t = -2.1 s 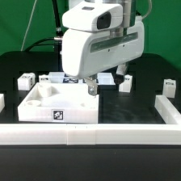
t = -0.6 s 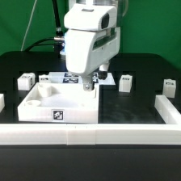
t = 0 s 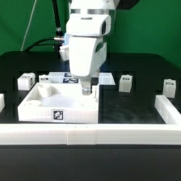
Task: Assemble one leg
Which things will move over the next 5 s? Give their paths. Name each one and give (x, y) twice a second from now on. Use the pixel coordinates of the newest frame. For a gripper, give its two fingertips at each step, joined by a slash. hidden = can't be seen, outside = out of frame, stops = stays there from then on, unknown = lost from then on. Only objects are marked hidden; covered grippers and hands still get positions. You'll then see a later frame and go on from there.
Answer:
white square tabletop: (62, 102) (62, 102) (62, 102) (62, 102) (63, 101) (63, 101) (76, 102) (89, 104) (99, 106) (106, 107) (123, 111)
gripper: (88, 93)/(93, 85) (86, 89)/(87, 82) (78, 89)/(78, 82) (71, 91)/(72, 84) (74, 94)/(76, 88) (75, 91)/(75, 91) (75, 91)/(75, 91) (85, 93)/(85, 92) (104, 95)/(103, 94) (108, 96)/(108, 95) (126, 100)/(125, 99)

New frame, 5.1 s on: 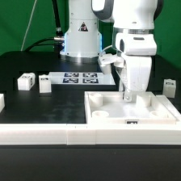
gripper: (127, 100)/(126, 99) (129, 100)/(129, 99) (130, 102)/(128, 96) (131, 104)/(128, 95) (134, 89)/(132, 82) (139, 80)/(141, 75) (135, 78)/(153, 74) (151, 76)/(176, 74) (155, 76)/outside (160, 76)/outside (152, 79)/(178, 80)

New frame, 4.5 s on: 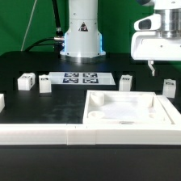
white table leg with tags: (169, 88) (169, 88) (169, 88) (169, 88) (169, 88) (168, 88) (166, 88) (165, 83) (163, 71) (161, 62) (157, 64)
gripper: (160, 76)/outside (152, 79)/(178, 80) (150, 78)/(176, 82) (156, 78)/outside (156, 79)/outside (155, 85)/(179, 86) (159, 86)/(173, 88) (160, 86)/(172, 88) (154, 70)/(166, 70) (159, 63)/(172, 63) (144, 61)/(157, 61)

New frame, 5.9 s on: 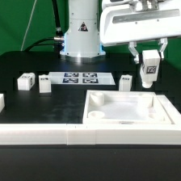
white table leg with tags: (149, 68) (148, 67) (152, 73) (156, 86) (158, 92) (159, 96) (157, 97) stops
gripper: (142, 62)/(156, 60) (141, 60)/(155, 59) (142, 70)/(156, 69) (149, 75)/(164, 74) (151, 83)/(166, 82) (150, 90)/(165, 89) (148, 90)/(163, 89) (141, 92)/(169, 90) (139, 92)/(171, 90) (141, 77)/(174, 74) (138, 82)/(171, 77)

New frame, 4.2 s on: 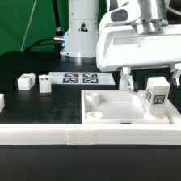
white square tabletop: (121, 111) (121, 111) (121, 111) (121, 111) (121, 111) (122, 111) (125, 111) (127, 111) stops
gripper: (138, 89)/(171, 86) (141, 78)/(174, 75) (135, 80)/(169, 76) (139, 84)/(174, 78) (142, 92)/(177, 87) (151, 91)/(167, 89) (152, 90)/(168, 90) (153, 88)/(167, 93) (156, 87)/(164, 94) (155, 85)/(166, 97) (151, 86)/(178, 98)

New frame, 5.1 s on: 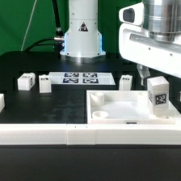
gripper: (149, 87)/(179, 97) (143, 90)/(179, 94) (141, 93)/(177, 91) (151, 93)/(167, 92) (152, 93)/(169, 93) (153, 91)/(167, 96) (158, 90)/(165, 97) (158, 89)/(166, 98) (150, 88)/(177, 99) (145, 92)/outside (146, 95)/(179, 93)

